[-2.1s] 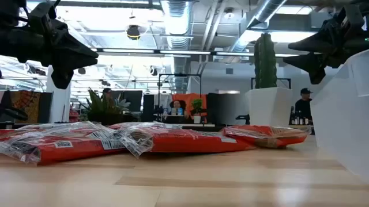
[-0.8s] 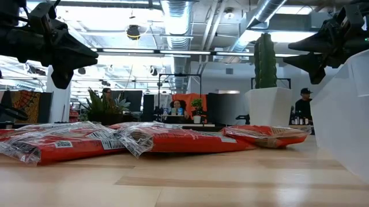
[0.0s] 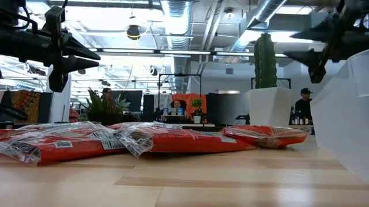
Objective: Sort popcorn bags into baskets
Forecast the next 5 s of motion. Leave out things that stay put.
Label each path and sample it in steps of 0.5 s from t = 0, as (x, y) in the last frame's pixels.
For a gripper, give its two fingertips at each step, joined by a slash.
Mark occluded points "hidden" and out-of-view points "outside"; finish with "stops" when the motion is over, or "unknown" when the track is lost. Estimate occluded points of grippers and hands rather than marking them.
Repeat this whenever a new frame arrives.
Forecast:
robot's left gripper: (99, 61)/(99, 57) (99, 58)/(100, 52) (98, 41)/(97, 20) (101, 21)/outside (118, 38)/(125, 19) (128, 73)/(139, 55) (139, 84)/(150, 65) (142, 82)/(153, 63) (144, 80)/(155, 60) (165, 17)/outside (156, 10)/outside
robot's right gripper: (286, 39)/(281, 56) (284, 36)/(280, 54) (284, 33)/(281, 51) (287, 2)/(283, 20) (255, 32)/(261, 51) (250, 90)/(262, 104) (263, 106)/(275, 117) (265, 106)/(276, 118) (251, 95)/(263, 110) (244, 116)/(263, 127) (249, 138)/(276, 145)

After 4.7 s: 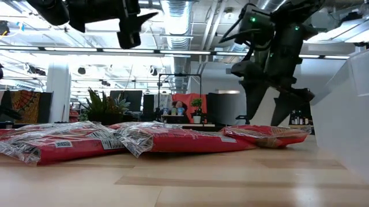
red popcorn bag: (265, 136) (269, 134) (244, 122) (276, 40) (332, 10) hidden hidden hidden hidden hidden hidden
robot's left gripper: (158, 7)/outside (155, 15)/outside (155, 22)/outside (154, 20)/outside (155, 21)/outside (155, 23)/outside (154, 21)/outside outside outside outside (87, 15)/outside
robot's right gripper: (245, 122)/(269, 132) (251, 144)/(272, 149) (233, 125)/(234, 125) (252, 55)/(252, 55) outside outside outside (241, 21)/(250, 36) (172, 84)/(192, 93) (158, 110)/(181, 120) (150, 130)/(171, 139)

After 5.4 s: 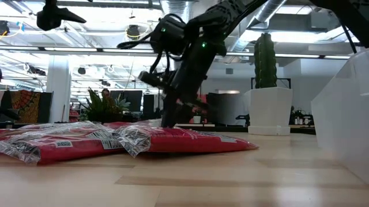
red popcorn bag: (141, 128) (186, 59) hidden hidden hidden hidden hidden hidden hidden hidden hidden
red popcorn bag: (184, 140) (184, 140) (184, 140) (184, 140) (184, 140) (184, 140) (184, 140) (191, 142) (202, 144) (187, 122) (238, 68)
robot's left gripper: (88, 22)/(93, 2) (89, 22)/(93, 3) (89, 24)/(95, 6) (89, 25)/(95, 7) (89, 25)/(95, 7) (89, 24)/(94, 5) (84, 30)/(89, 13) (83, 31)/(88, 14) stops
robot's right gripper: (158, 129)/(160, 130) (195, 58)/(195, 58) (329, 23)/(329, 23) outside outside (255, 12)/(247, 33) (188, 59)/(179, 69) (172, 115)/(160, 116) (195, 149)/(187, 148) (174, 107)/(174, 107) (188, 41)/(188, 41)

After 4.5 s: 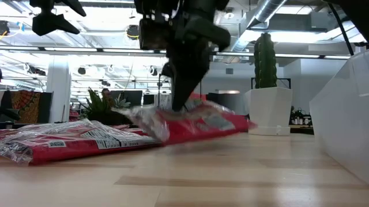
red popcorn bag: (187, 122) (238, 68) (289, 14) (348, 30) hidden hidden hidden hidden hidden hidden hidden
red popcorn bag: (156, 132) (156, 132) (156, 132) (156, 132) (156, 132) (156, 132) (156, 132) (156, 132) (150, 131) (180, 111) (248, 69)
robot's right gripper: (174, 107)/(174, 107) (188, 41)/(188, 41) (286, 5)/(286, 5) outside outside (254, 14)/(261, 32) (174, 81)/(186, 86) (165, 131)/(179, 134) (171, 137)/(172, 137) (193, 94)/(193, 94) (269, 47)/(269, 47)

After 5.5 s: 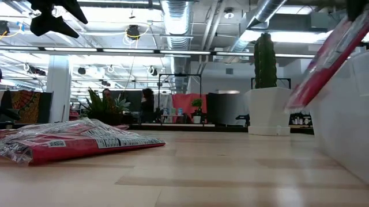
red popcorn bag: (329, 63) (343, 72) (339, 86) (330, 91) (330, 91) (330, 91) (330, 91) (331, 94) stops
robot's right gripper: (352, 25)/(352, 25) outside outside (331, 34)/(336, 40) (339, 66)/(336, 66) outside outside outside outside (331, 71)/(327, 75) (336, 66)/(332, 70)

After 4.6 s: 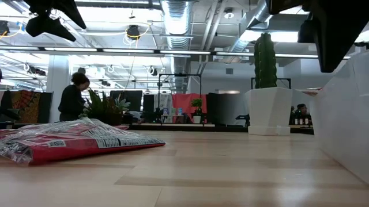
red popcorn bag: (95, 129) (95, 129) (95, 129) (95, 129) (95, 129) (95, 129) (95, 129) (95, 129) (104, 130) (141, 132) (156, 133)
robot's left gripper: (78, 40)/(86, 28) (78, 40)/(86, 29) (78, 40)/(86, 28) (78, 40)/(86, 28) (78, 40)/(86, 28) (78, 40)/(86, 28) (67, 74)/(76, 66) (63, 116)/(76, 111) (81, 129)/(92, 126) (117, 137)/(127, 126) (125, 141)/(135, 129)
robot's right gripper: (329, 71)/(325, 75) (338, 67)/(334, 70) (329, 77)/(328, 78) (322, 67)/(321, 68) (342, 102)/(340, 103) (314, 88)/(313, 89) (231, 66)/(235, 69) (229, 67)/(233, 70) (227, 67)/(230, 70) (205, 69)/(210, 72) (191, 100)/(206, 111)

